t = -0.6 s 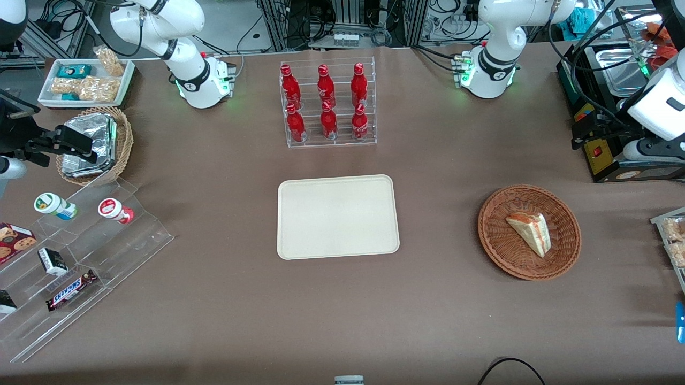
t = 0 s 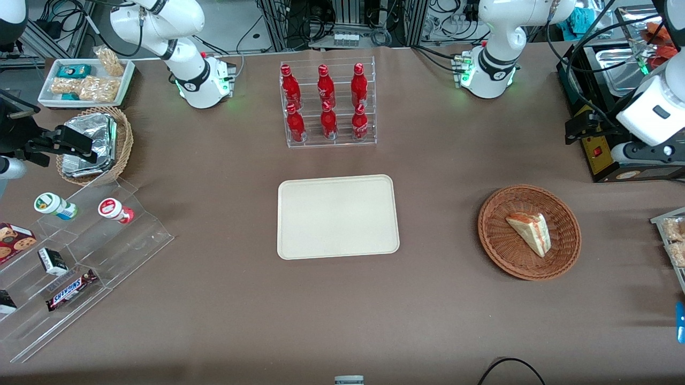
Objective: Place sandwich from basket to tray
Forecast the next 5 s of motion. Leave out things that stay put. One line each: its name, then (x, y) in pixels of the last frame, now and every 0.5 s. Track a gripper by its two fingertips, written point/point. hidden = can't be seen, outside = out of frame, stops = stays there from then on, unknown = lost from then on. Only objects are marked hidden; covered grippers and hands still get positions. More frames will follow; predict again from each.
wedge sandwich: (531, 232) (531, 232) (531, 232) (531, 232) (531, 233) (522, 228) (478, 222) (414, 219) (350, 217) (338, 216) (338, 216)
gripper: (568, 140)/(613, 142) (551, 166)/(591, 167) (536, 207)/(568, 203) (528, 222)/(550, 205) (522, 233)/(539, 218) (525, 223)/(532, 218) (458, 201)/(463, 200) (364, 194)/(369, 193) (336, 203)/(340, 203) (326, 207)/(341, 205) (332, 207)/(363, 199)

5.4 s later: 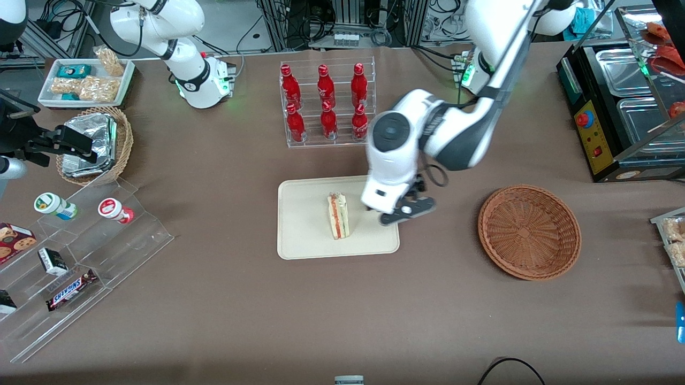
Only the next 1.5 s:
gripper: (381, 209)/(412, 198) (444, 200)/(478, 193) (500, 173)/(538, 172) (566, 154)/(610, 156)

